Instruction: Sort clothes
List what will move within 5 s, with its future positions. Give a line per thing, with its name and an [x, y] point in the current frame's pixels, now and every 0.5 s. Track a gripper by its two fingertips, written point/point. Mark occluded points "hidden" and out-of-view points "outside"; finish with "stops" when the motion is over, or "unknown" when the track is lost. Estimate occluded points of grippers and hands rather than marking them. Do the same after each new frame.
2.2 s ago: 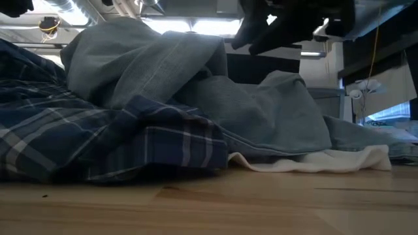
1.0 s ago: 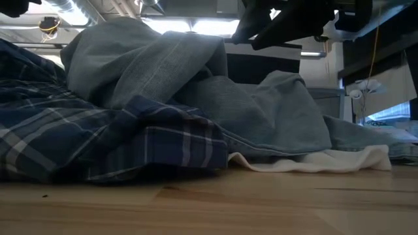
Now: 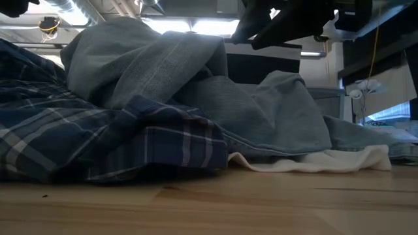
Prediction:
left gripper: [40, 3]/[17, 16] [39, 3]/[17, 16] [37, 4]/[16, 16] [34, 4]/[16, 16] [33, 4]/[16, 16] [34, 4]/[16, 18] [34, 8]/[14, 26] [34, 10]/[13, 31] [36, 10]/[13, 31] [34, 11]/[13, 31] [32, 12]/[13, 31]
right gripper: [233, 42]/[253, 48] [232, 52]/[252, 58] [228, 73]/[250, 82] [224, 87]/[247, 100] [223, 91]/[247, 105] [223, 91]/[247, 105] [224, 93]/[247, 107] [224, 95]/[248, 110] [224, 95]/[248, 110] [222, 94]/[245, 108] [219, 91]/[243, 105]

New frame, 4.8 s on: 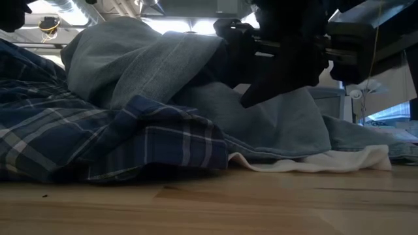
light blue jeans: [212, 101] [212, 101] [226, 91] [237, 84] [237, 84] [237, 84] [234, 80] [232, 78] [234, 80] stops
blue plaid pants: [91, 127] [91, 127] [121, 130] [145, 133] stops
white cloth: [313, 159] [313, 159] [350, 161] [379, 163] [379, 163] [382, 158] [374, 113] [338, 68] [289, 40] [240, 12] hidden
pale pink garment: hidden hidden hidden hidden hidden hidden [391, 82] [388, 98] [383, 126] [379, 153] [379, 153]
right gripper: [219, 91]/[242, 106] [219, 90]/[244, 105] [302, 78]/[335, 83] [375, 83]/[410, 79] [395, 143]/[417, 138] [401, 147]/[417, 150] [399, 58]/[406, 61] outside outside outside outside

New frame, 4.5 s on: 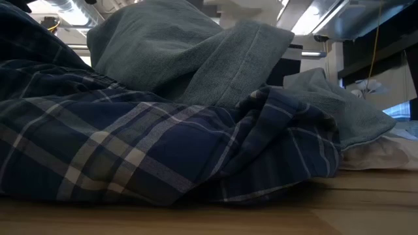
pale pink garment: [379, 153] [379, 153] [379, 153] [379, 153] [379, 153] [379, 153] [379, 153] [379, 153] [379, 154] [379, 155] [397, 151]
right gripper: outside outside outside outside outside outside [406, 119]/[417, 124] [389, 120]/[410, 127] [380, 127]/[405, 137] [385, 138]/[404, 150] [417, 114]/[417, 117]

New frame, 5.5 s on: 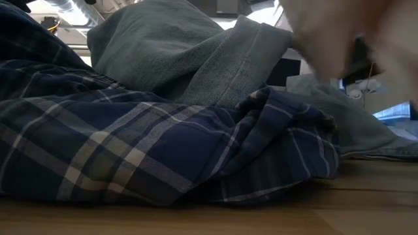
light blue jeans: [236, 83] [236, 83] [236, 83] [236, 83] [236, 83] [236, 83] [236, 83] [236, 82] [244, 78] [287, 77] [330, 75]
blue plaid pants: [142, 131] [142, 131] [142, 131] [142, 131] [142, 131] [142, 131] [142, 131] [143, 131] [144, 131] [148, 132] [152, 133]
pale pink garment: [356, 36] hidden hidden [240, 17] hidden hidden hidden hidden hidden hidden hidden
right gripper: outside outside outside [251, 3]/[266, 14] [249, 2]/[269, 12] outside [306, 70]/[338, 76] [308, 89]/[335, 94] [321, 65]/[330, 67] outside outside

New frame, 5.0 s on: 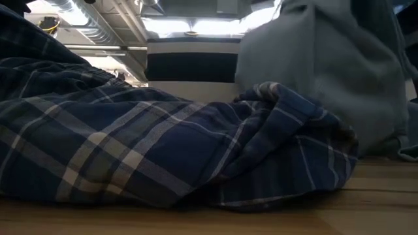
light blue jeans: [330, 75] [337, 79] [332, 78] [339, 85] [339, 96] stops
right gripper: outside outside outside outside outside [176, 33]/[204, 35] [126, 50]/[146, 54] [87, 45]/[94, 52] [87, 59]/[89, 68] [105, 84]/[112, 90] [78, 65]/[83, 72]

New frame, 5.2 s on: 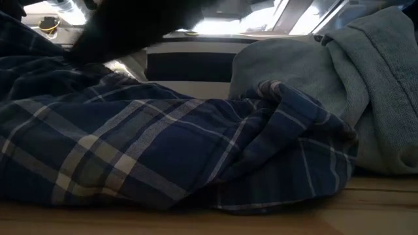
blue plaid pants: [151, 136] [151, 134] [147, 131] [150, 131] [159, 123] [174, 105] [200, 92] [207, 96] [209, 97] [210, 100] [210, 102]
right gripper: [67, 57]/[72, 65] [127, 95]/[145, 104] [139, 101]/[154, 108] [140, 103]/[153, 110] [141, 104]/[152, 111] outside outside outside outside [228, 13]/[238, 15] [227, 19]/[238, 23]

